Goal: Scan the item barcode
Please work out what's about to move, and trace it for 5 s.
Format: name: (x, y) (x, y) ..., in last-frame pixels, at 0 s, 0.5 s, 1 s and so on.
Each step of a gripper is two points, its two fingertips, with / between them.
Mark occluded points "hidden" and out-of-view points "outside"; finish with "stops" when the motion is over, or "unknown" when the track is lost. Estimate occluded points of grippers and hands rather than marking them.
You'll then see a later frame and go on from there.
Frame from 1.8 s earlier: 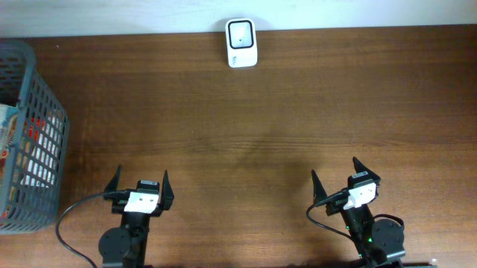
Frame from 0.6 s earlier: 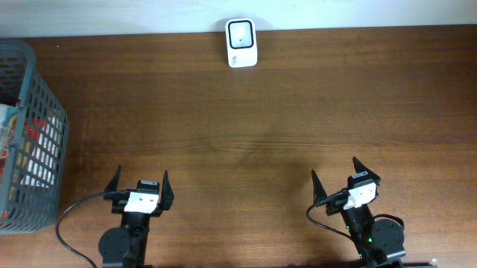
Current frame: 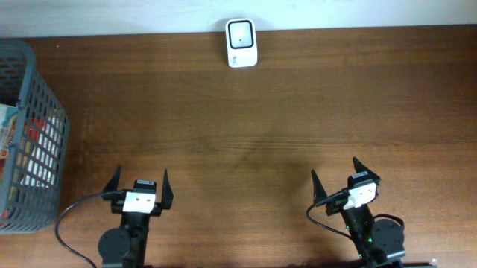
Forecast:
orange spaghetti packet: (16, 167) (16, 167) (16, 167) (16, 167) (16, 167) (16, 167) (16, 167) (16, 167) (15, 164) (24, 141) (55, 99)
robot's left gripper: (120, 167)/(162, 172) (109, 148)/(157, 157) (117, 99)/(163, 114) (119, 62)/(163, 74) outside outside outside/(0, 136) outside/(24, 155) outside/(26, 165) (1, 172)/(14, 168) outside

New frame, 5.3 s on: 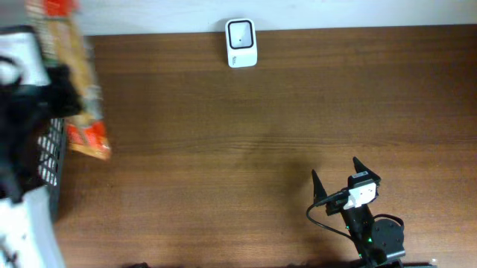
orange spaghetti packet: (73, 74) (149, 106) (225, 137) stops
white and yellow snack bag: hidden hidden hidden (4, 125) hidden hidden (178, 133) (192, 143) stops
robot's left gripper: (67, 70)/(69, 69) (210, 129)/(215, 127) (8, 56)/(55, 35) outside/(0, 118) (10, 129)/(10, 129) (49, 60)/(49, 60) (175, 139)/(200, 141) outside outside/(14, 132) (27, 158)/(53, 145) (40, 155)/(43, 154)

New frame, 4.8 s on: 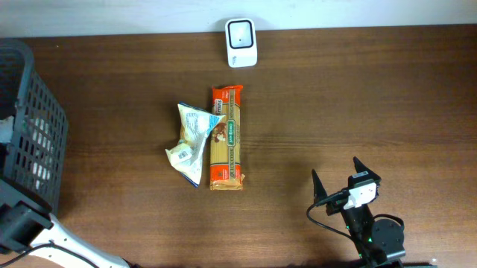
orange spaghetti packet: (225, 137) (225, 137) (225, 137) (233, 136) (237, 136) stops
white and yellow snack bag: (192, 143) (192, 143) (192, 143) (202, 141) (208, 140) stops
white tube with gold cap: (39, 149) hidden (155, 134) (163, 143) (168, 149) stops
small teal tissue pack: (27, 128) (23, 130) (23, 130) hidden (23, 130) (23, 130) hidden (181, 77) (252, 122) (281, 140) (281, 140)
robot's left gripper: (42, 154)/(44, 153) outside (155, 138)/(157, 137) (142, 132)/(179, 127) outside outside/(28, 132) outside (174, 90)/(178, 91) (258, 138)/(288, 146) (72, 85)/(117, 79) (67, 84)/(112, 84)

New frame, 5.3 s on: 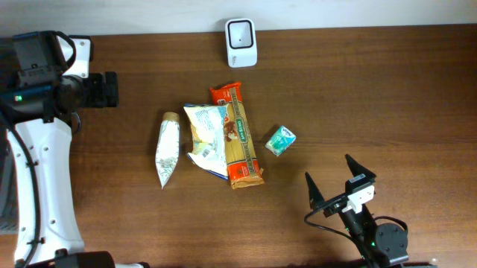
small teal tissue pack: (281, 140) (281, 140) (282, 141) (296, 140) (303, 143) (302, 146) (295, 125) (285, 91) (274, 57) (274, 50) hidden
robot's right gripper: (308, 173)/(345, 156) (283, 116)/(313, 102) (260, 157)/(262, 155) (283, 126)/(287, 124) (301, 114)/(319, 113) (305, 152)/(318, 148) (304, 153)/(305, 153) (277, 111)/(277, 111) (279, 67)/(279, 67) (277, 60)/(277, 60) (292, 29)/(292, 29)

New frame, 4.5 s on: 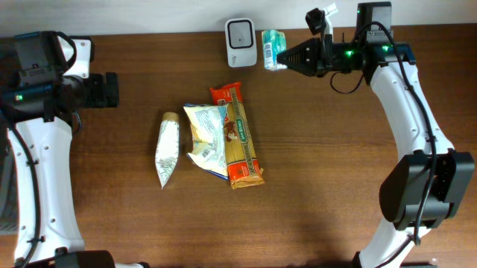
orange spaghetti packet: (237, 136) (237, 136) (237, 136) (237, 136) (237, 136) (237, 136) (237, 136) (237, 136) (237, 136) (243, 134) (267, 129)
small teal tissue pack: (274, 50) hidden hidden hidden hidden (348, 101) (368, 135) (368, 140) hidden (368, 140) (368, 140)
robot's right gripper: (277, 60)/(277, 60) (292, 29)/(292, 29) (251, 27)/(252, 27) (246, 31)/(247, 31) (252, 38)/(252, 38) (350, 108)/(351, 109) (356, 133)/(390, 139) (253, 122)/(276, 121) (235, 139)/(256, 136) (238, 138)/(245, 136) (270, 131)/(271, 131)

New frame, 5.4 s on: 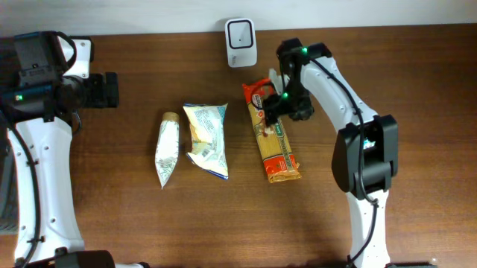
orange spaghetti packet: (271, 130) (271, 130) (262, 132) (274, 130) (279, 132) (266, 135) (291, 102) (316, 53) (278, 44) (240, 35) (223, 31)
robot's right gripper: (266, 124)/(290, 118) (259, 142)/(274, 132) (257, 136)/(257, 136) (279, 133)/(289, 136) (285, 131)/(300, 133) (266, 132)/(273, 132) (304, 92)/(304, 92) (323, 37)/(323, 37) (240, 38)/(240, 38) (231, 30)/(231, 30) (225, 32)/(225, 32)

